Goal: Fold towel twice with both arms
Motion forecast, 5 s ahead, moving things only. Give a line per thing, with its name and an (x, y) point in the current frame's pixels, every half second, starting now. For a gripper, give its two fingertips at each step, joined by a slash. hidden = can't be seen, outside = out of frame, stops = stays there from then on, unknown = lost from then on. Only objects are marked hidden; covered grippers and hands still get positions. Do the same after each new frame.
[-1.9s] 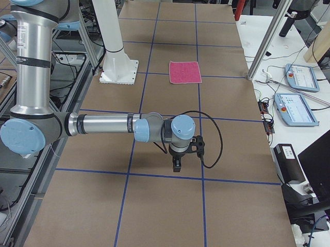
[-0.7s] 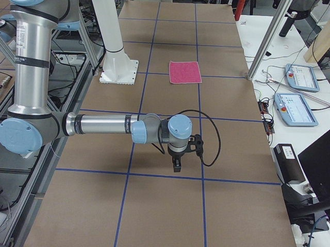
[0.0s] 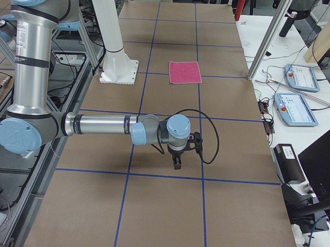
robot's right gripper: (174, 147)/(176, 164) (177, 131)/(177, 146) (182, 109)/(179, 122) (178, 91)/(174, 102) (174, 78)/(168, 86) (172, 78)/(166, 84) (172, 80)/(168, 84) (172, 81)/(168, 84) (171, 82)/(169, 84) (170, 82)/(170, 82) (170, 81)/(170, 81)

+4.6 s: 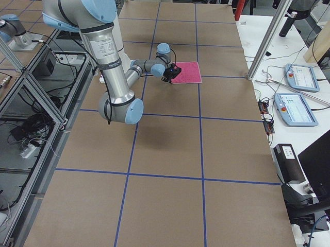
robot's left gripper: outside outside outside outside outside outside (181, 0)/(182, 4) (186, 12)/(188, 16) (182, 32)/(185, 36) (172, 46)/(176, 50) (167, 55)/(172, 59)
robot's right gripper: (170, 82)/(170, 82) (170, 81)/(170, 81) (170, 82)/(170, 82) (172, 82)/(169, 84) (171, 82)/(170, 83) (171, 81)/(171, 81) (170, 81)/(170, 81) (169, 80)/(169, 80) (167, 80)/(167, 80) (164, 80)/(164, 80) (162, 79)/(162, 79)

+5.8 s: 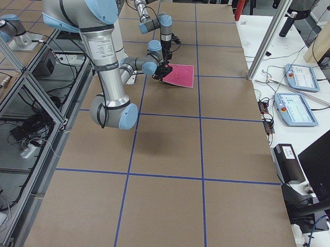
robot's left gripper: (164, 60)/(168, 64) (164, 61)/(167, 64) (164, 62)/(166, 64) (165, 62)/(166, 64) (165, 62)/(165, 62) (168, 59)/(168, 59) (175, 59)/(175, 59) (180, 59)/(180, 59) (184, 59)/(184, 59) (188, 60)/(188, 60) (189, 61)/(189, 61)
robot's right gripper: (161, 80)/(161, 80) (161, 80)/(161, 80) (161, 80)/(161, 80) (161, 81)/(161, 81) (161, 80)/(161, 80) (166, 80)/(166, 80) (175, 80)/(175, 80) (180, 80)/(180, 80) (184, 80)/(184, 80) (187, 81)/(187, 81) (187, 82)/(187, 82)

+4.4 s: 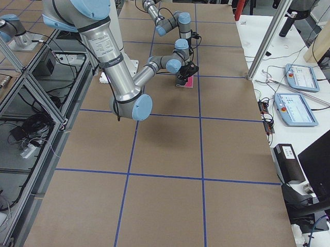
robot's left gripper: (187, 60)/(187, 60) (189, 61)/(189, 61) (190, 62)/(190, 62) (190, 62)/(190, 62) (190, 62)/(190, 62) (189, 61)/(193, 62) (187, 58)/(195, 62) (184, 61)/(191, 64) (181, 63)/(188, 67) stops
robot's right gripper: (186, 81)/(186, 81) (187, 82)/(187, 82) (187, 81)/(187, 81) (188, 81)/(188, 81) (189, 81)/(189, 81) (193, 79)/(189, 82) (196, 75)/(187, 82) (194, 76)/(185, 84) stops

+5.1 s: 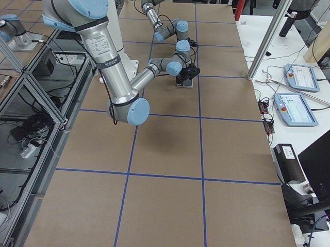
pink and gray towel: (185, 76) (185, 76) (185, 76) (185, 76) (185, 76) (186, 76) (182, 74) (178, 73) (174, 71) (173, 70) (171, 69)
robot's left gripper: (181, 64)/(187, 67) (181, 57)/(188, 61) (181, 54)/(188, 57) (181, 54)/(188, 57) (181, 54)/(188, 57) (181, 54)/(188, 57) (179, 52)/(186, 55) (177, 50)/(184, 52) stops
robot's right gripper: (191, 78)/(182, 85) (184, 78)/(176, 85) (180, 80)/(172, 85) (180, 82)/(174, 85) (181, 83)/(176, 86) (179, 84)/(179, 84) (177, 80)/(177, 80) (167, 74)/(167, 74) (160, 67)/(160, 67) (160, 64)/(159, 64) (160, 64)/(159, 64)

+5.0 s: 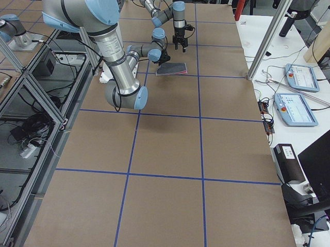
robot's left gripper: (177, 50)/(183, 52) (176, 50)/(183, 53) (168, 54)/(174, 57) (158, 57)/(165, 59) (156, 60)/(162, 60) (154, 63)/(159, 63) (154, 65)/(159, 65) (156, 65)/(159, 65) (157, 65)/(157, 65) (157, 65)/(157, 65) (159, 63)/(159, 63)
robot's right gripper: (160, 64)/(159, 64) (165, 63)/(158, 66) (180, 68)/(170, 73) (187, 72)/(177, 78) (188, 73)/(178, 80) (188, 76)/(179, 82) stops

